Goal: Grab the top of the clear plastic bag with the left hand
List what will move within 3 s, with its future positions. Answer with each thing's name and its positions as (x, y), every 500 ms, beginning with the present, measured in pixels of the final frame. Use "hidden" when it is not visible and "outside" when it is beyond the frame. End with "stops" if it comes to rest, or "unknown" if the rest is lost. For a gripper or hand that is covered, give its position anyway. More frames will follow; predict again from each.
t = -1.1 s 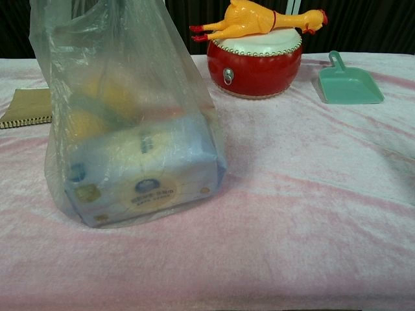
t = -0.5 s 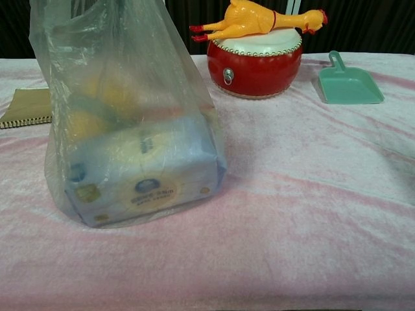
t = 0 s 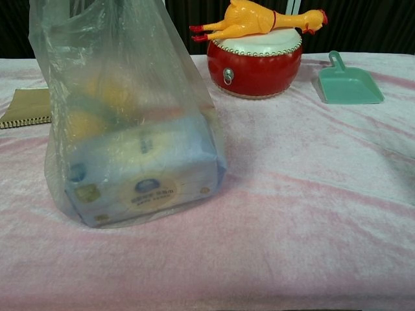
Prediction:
clear plastic bag with groceries: (128, 117) (129, 117) (133, 116) (140, 113) (155, 105) (202, 86) (178, 76)

